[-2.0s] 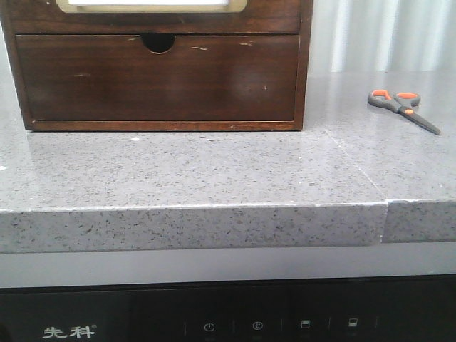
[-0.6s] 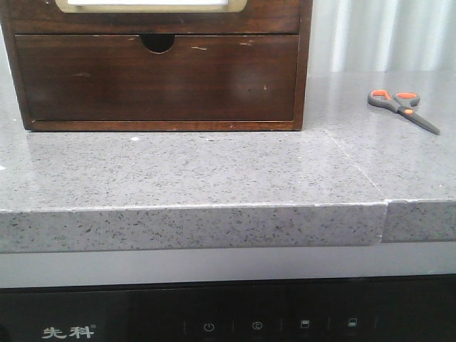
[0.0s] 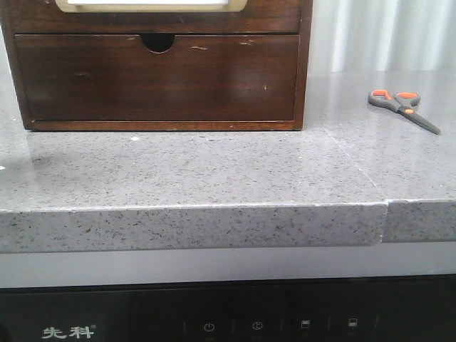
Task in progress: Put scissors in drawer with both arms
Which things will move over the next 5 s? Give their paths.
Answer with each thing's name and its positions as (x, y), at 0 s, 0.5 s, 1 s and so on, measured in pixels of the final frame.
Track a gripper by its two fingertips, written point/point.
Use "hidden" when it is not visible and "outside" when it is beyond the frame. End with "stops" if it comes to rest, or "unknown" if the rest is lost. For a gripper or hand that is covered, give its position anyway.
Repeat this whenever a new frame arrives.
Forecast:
wooden drawer with white handle: (157, 16) (157, 16) (157, 16) (157, 16) (158, 17) (168, 23) (171, 25) (171, 28) stops
left gripper: outside (55, 43)/(51, 41) (86, 31)/(82, 29) (98, 18)/(93, 16) (88, 14)/(83, 12) (45, 25)/(41, 22) (31, 31)/(27, 27) (33, 45)/(29, 41) (23, 76)/(19, 70) outside outside

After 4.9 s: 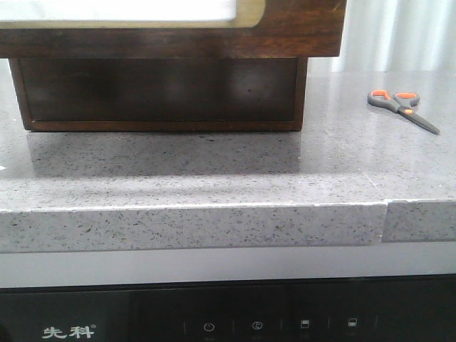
right gripper: outside outside outside (451, 67)/(455, 67) (428, 86)/(443, 86) (405, 104)/(431, 104) (399, 115)/(422, 114) (408, 115)/(420, 114) outside outside outside

